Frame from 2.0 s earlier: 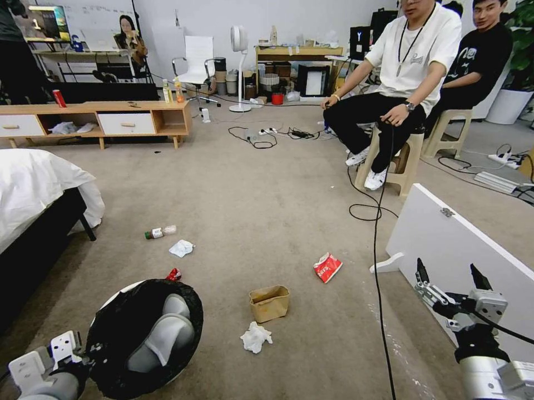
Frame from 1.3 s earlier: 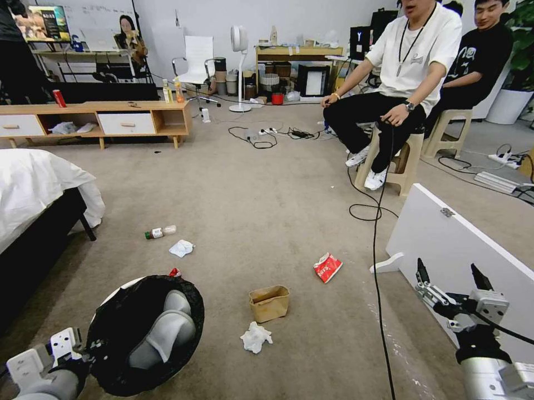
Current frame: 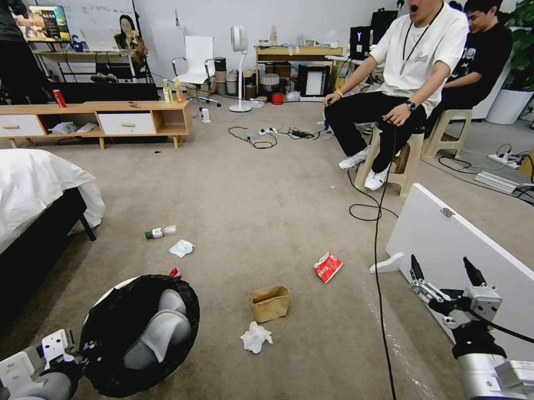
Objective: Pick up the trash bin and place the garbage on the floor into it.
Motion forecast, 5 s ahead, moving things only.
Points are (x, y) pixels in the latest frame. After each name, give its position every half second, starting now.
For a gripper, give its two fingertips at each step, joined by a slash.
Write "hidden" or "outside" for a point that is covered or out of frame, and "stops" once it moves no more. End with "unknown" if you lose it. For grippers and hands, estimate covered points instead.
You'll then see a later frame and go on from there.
trash bin with black liner: (140, 335) (140, 335) (140, 335) (142, 336) (142, 338) (138, 342) (134, 343) (130, 343) (126, 344) (129, 344) (133, 344)
crumpled white tissue: (256, 338) (255, 342) (255, 353) stops
brown paper bag: (270, 303) (270, 308) (270, 317) stops
robot's left gripper: (95, 341)/(96, 341) (96, 341)/(97, 341) (96, 341)/(97, 341) (96, 341)/(97, 340) (100, 346)/(101, 346) (93, 352)/(94, 351) (88, 355)/(89, 354) (85, 354)/(85, 354) (80, 355)/(81, 355) (81, 357)/(82, 356) (88, 355)/(89, 355)
robot's right gripper: (465, 263)/(413, 259) (463, 263)/(412, 260) (462, 264)/(411, 261) (451, 278)/(404, 272) (386, 322)/(351, 318) (352, 358)/(319, 355) (324, 349)/(293, 348) (301, 352)/(271, 352) (282, 356)/(253, 356) (277, 349)/(249, 350) (277, 352)/(250, 354)

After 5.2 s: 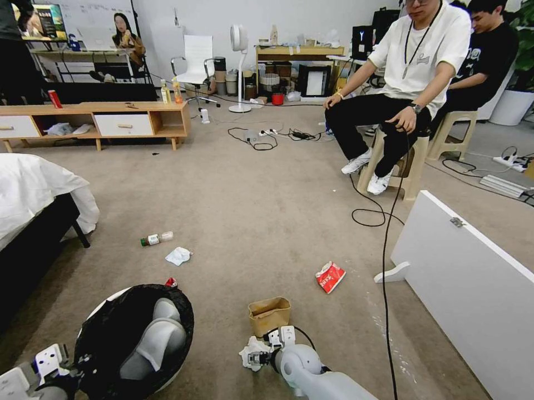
trash bin with black liner: (134, 343) (135, 343) (136, 343) (138, 344) (140, 344) (142, 344) (147, 341) (155, 333) (163, 328) stops
crumpled white tissue: (255, 353) (255, 353) (255, 353) (255, 353) (256, 351) (259, 346) (266, 328) (259, 279) (211, 254) (199, 278) (186, 302)
robot's left gripper: (90, 355)/(91, 354) (90, 354)/(91, 354) (92, 354)/(92, 354) (93, 355)/(94, 355) (95, 355)/(96, 355) (97, 356)/(98, 355) (105, 351)/(106, 350) (114, 335)/(114, 335) (123, 332)/(123, 331) (123, 328)/(124, 328) (124, 327)/(125, 327)
robot's right gripper: (277, 355)/(249, 357) (275, 351)/(248, 354) (272, 351)/(245, 355) (269, 353)/(243, 357) (264, 350)/(252, 352) (260, 355)/(259, 355) (263, 328)/(263, 328) (278, 264)/(278, 264) (203, 256)/(203, 256) (175, 296)/(175, 296) (186, 315)/(186, 315)

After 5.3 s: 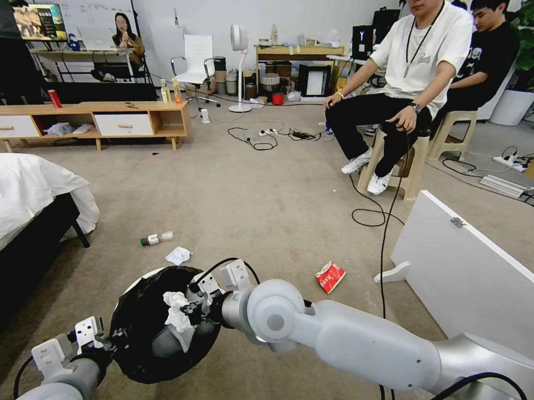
trash bin with black liner: (166, 325) (167, 326) (167, 327) (166, 328) (163, 330) (161, 331) (157, 333) (157, 336) (157, 340) (156, 342) (154, 344)
crumpled white tissue: (179, 316) (176, 328) (174, 339) (169, 349) (161, 357) (158, 359) (153, 361) (153, 365) (153, 370) (151, 372) (149, 375)
brown paper bag: hidden hidden hidden hidden (270, 317) (270, 317) (270, 317) (270, 317) (270, 319) (270, 330) (270, 342)
robot's left gripper: (125, 327)/(126, 327) (128, 328)/(129, 328) (128, 330)/(128, 329) (126, 332)/(126, 331) (123, 333)/(123, 332) (120, 333)/(121, 332) (115, 335)/(115, 334) (109, 339)/(110, 339) (111, 346)/(112, 345) (109, 349)/(110, 349) (108, 350)/(109, 349)
robot's right gripper: (183, 310)/(183, 310) (185, 308)/(185, 308) (197, 305)/(177, 315) (207, 285)/(171, 303) (247, 239)/(211, 251) (334, 195)/(300, 199) (419, 184)/(376, 186) (437, 221)/(386, 223) (429, 234)/(378, 237) (424, 234)/(374, 237) (418, 234)/(370, 238)

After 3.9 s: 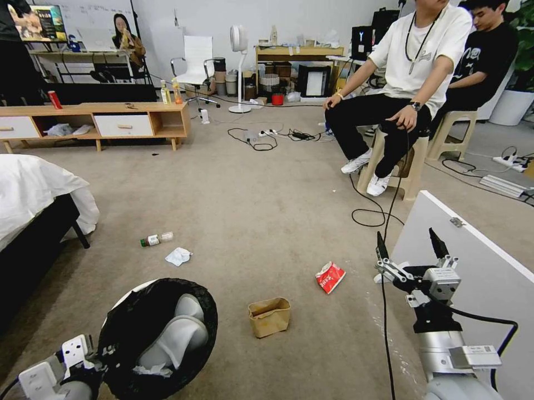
trash bin with black liner: (158, 339) (156, 341) (154, 343) (151, 345) (150, 345) (152, 346) (154, 346) stops
crumpled white tissue: (154, 369) (151, 372) (149, 375) (145, 378) (144, 378) (146, 378) (148, 380) (147, 380) (147, 381) stops
brown paper bag: (270, 317) (270, 328) (270, 340) stops
robot's left gripper: (113, 342)/(114, 341) (109, 349)/(110, 349) (108, 349)/(109, 349) (104, 352)/(105, 352) (104, 351)/(105, 350) (105, 351)/(106, 351) (109, 352)/(110, 351) (107, 353)/(108, 353) (107, 354)/(108, 354) (108, 355)/(109, 355) (108, 358)/(109, 358)
robot's right gripper: (434, 232)/(382, 234) (424, 234)/(374, 237) (420, 234)/(372, 238) (411, 231)/(366, 236) (372, 239)/(336, 246) (335, 281)/(305, 291) (309, 315)/(283, 333) (293, 322)/(270, 343) (284, 329)/(263, 351) (276, 333)/(256, 356) (275, 339)/(256, 362)

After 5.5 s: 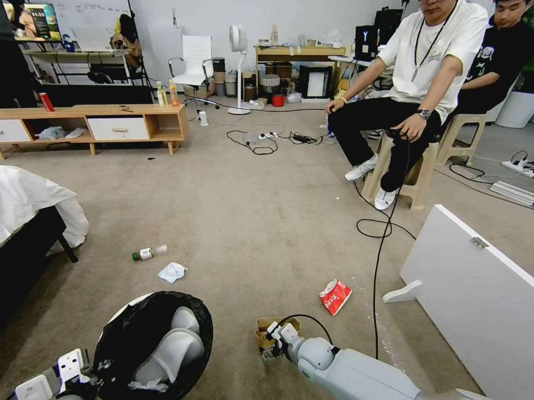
trash bin with black liner: (154, 350) (154, 350) (154, 350) (155, 351) (156, 351) (158, 352) (158, 351) (159, 348) (163, 343) (162, 336) (160, 329)
crumpled white tissue: (149, 384) (149, 385) (149, 386) (150, 386) (151, 387) (153, 387) (153, 386) (154, 382) (159, 375) (158, 366) (156, 358)
brown paper bag: (277, 338) (280, 334) (281, 334) (282, 333) (284, 330) (288, 324) (294, 305) (301, 265) (279, 216) (221, 194) (153, 217)
robot's left gripper: (108, 359)/(109, 358) (109, 358)/(110, 357) (109, 360)/(109, 359) (110, 360)/(111, 359) (110, 361)/(111, 361) (113, 361)/(114, 361) (113, 361)/(114, 360) (114, 355)/(115, 355) (120, 349)/(121, 349) (119, 341)/(120, 340) (117, 332)/(118, 331)
robot's right gripper: (280, 329)/(261, 349) (281, 322)/(262, 341) (276, 332)/(262, 347) (274, 337)/(266, 346) (275, 338)/(272, 341) (278, 329)/(278, 329) (284, 307)/(284, 307) (289, 272)/(289, 272) (256, 215)/(256, 215) (215, 199)/(215, 199) (131, 222)/(131, 222)

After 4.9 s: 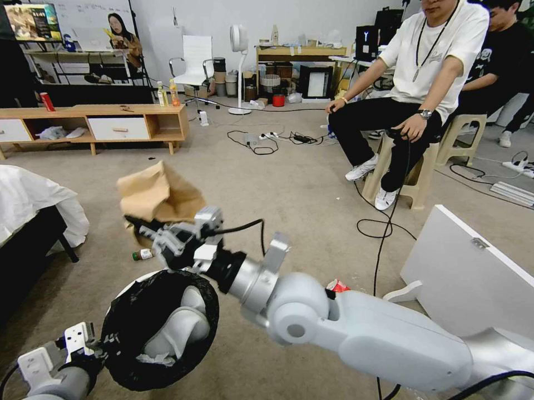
trash bin with black liner: (160, 329) (159, 327) (159, 326) (159, 326) (159, 326) (159, 327) (158, 329) (158, 331) (158, 330) (156, 331) (140, 322)
crumpled white tissue: (156, 359) (154, 356) (155, 355) (155, 355) hidden hidden hidden hidden hidden (153, 358) (139, 348)
brown paper bag: (160, 204) (134, 251) (131, 282) (136, 298) (146, 303) (152, 307) (154, 309) (152, 307) (150, 330) (151, 339) (136, 330)
robot's left gripper: (117, 334)/(118, 333) (116, 329)/(117, 328) (115, 328)/(116, 328) (115, 327)/(116, 327) (115, 328)/(116, 328) (115, 329)/(115, 328) (115, 331)/(115, 330) (114, 333)/(115, 332) (114, 332)/(115, 332) (113, 333)/(114, 332) (97, 328)/(98, 327)
robot's right gripper: (151, 206)/(151, 206) (104, 271)/(104, 271) (97, 303)/(96, 303) (106, 321)/(106, 321) (121, 324)/(121, 324) (129, 328)/(128, 328) (136, 324)/(126, 334) (145, 310)/(115, 338) (154, 304)/(119, 337) (157, 289)/(122, 319) (202, 225)/(170, 245)

